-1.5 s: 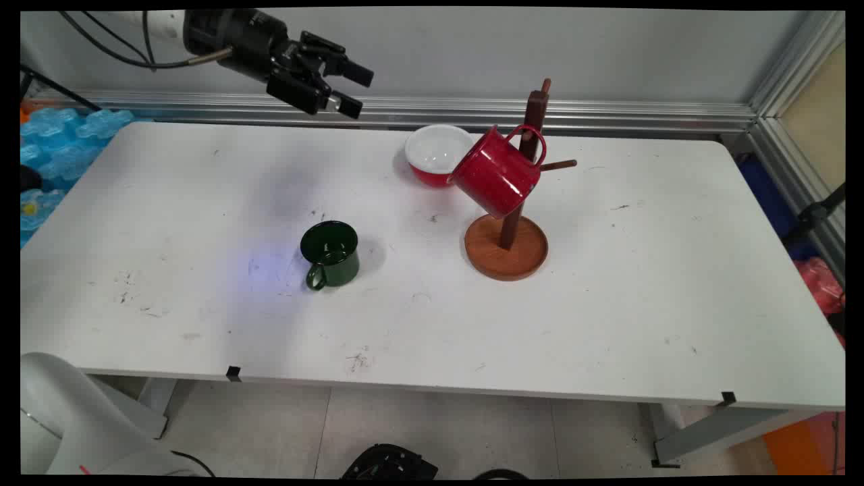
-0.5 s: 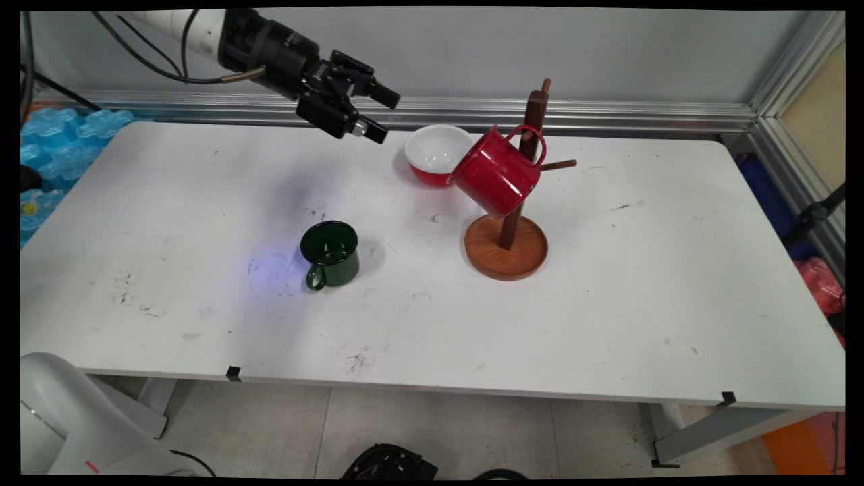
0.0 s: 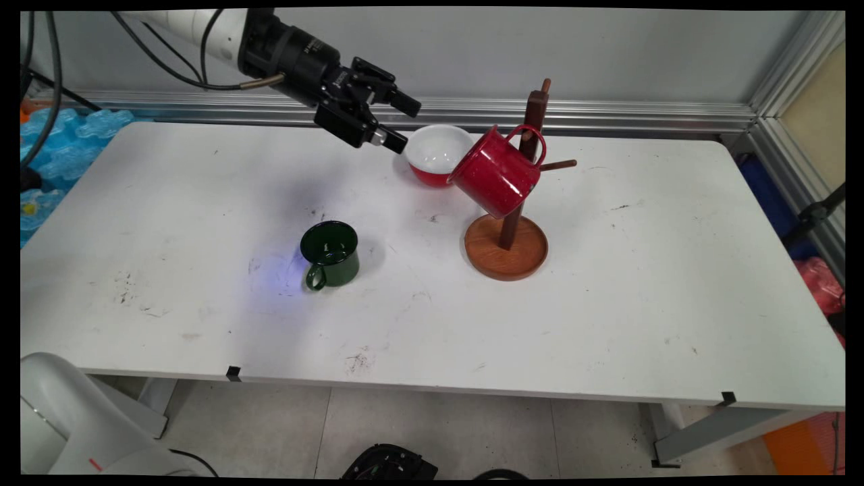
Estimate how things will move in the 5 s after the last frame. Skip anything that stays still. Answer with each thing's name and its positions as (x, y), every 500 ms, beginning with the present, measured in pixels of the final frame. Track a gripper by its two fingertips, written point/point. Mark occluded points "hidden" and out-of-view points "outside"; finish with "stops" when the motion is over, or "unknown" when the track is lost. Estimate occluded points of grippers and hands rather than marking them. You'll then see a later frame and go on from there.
red enamel mug: (498, 171) (498, 171) (498, 171) (498, 171) (498, 171) (498, 171) (513, 167) (518, 166) (517, 162) (516, 158) (509, 158)
black robot gripper: (405, 144)/(419, 111) (420, 157)/(433, 121) (435, 170)/(447, 132) (449, 180)/(461, 141) (460, 185)/(474, 147) (476, 181)/(481, 153) (487, 171)/(489, 165) (492, 170)/(494, 165) (492, 165)/(493, 160) (490, 160)/(492, 154) (483, 159)/(485, 154)

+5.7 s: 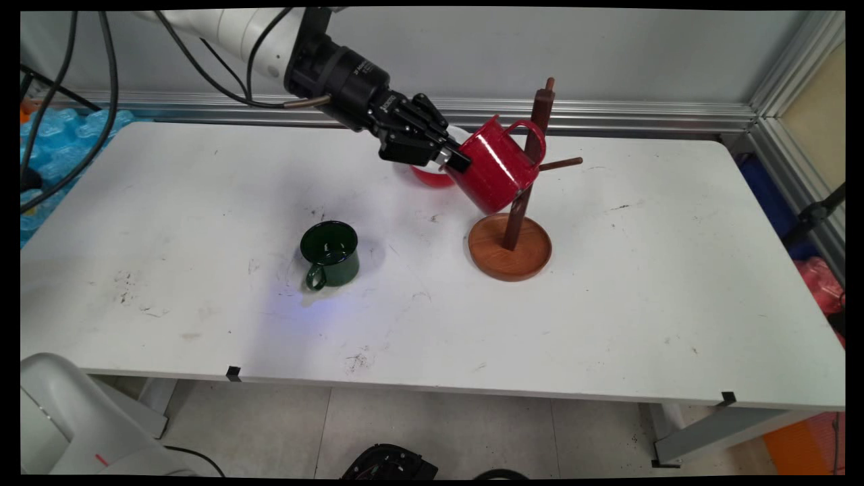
red enamel mug: (494, 165) (487, 166) (469, 164) (450, 167) (430, 174) (411, 179) (395, 178) (377, 178) (366, 176) (359, 176) (353, 179)
black robot gripper: (468, 165)/(470, 159) (460, 167)/(461, 162) (443, 166)/(444, 160) (425, 169)/(426, 163) (406, 175)/(408, 170) (388, 181)/(390, 176) (371, 183)/(374, 178) (354, 185)/(358, 179) (343, 183)/(347, 177) (337, 184)/(341, 179) (332, 187)/(336, 181)

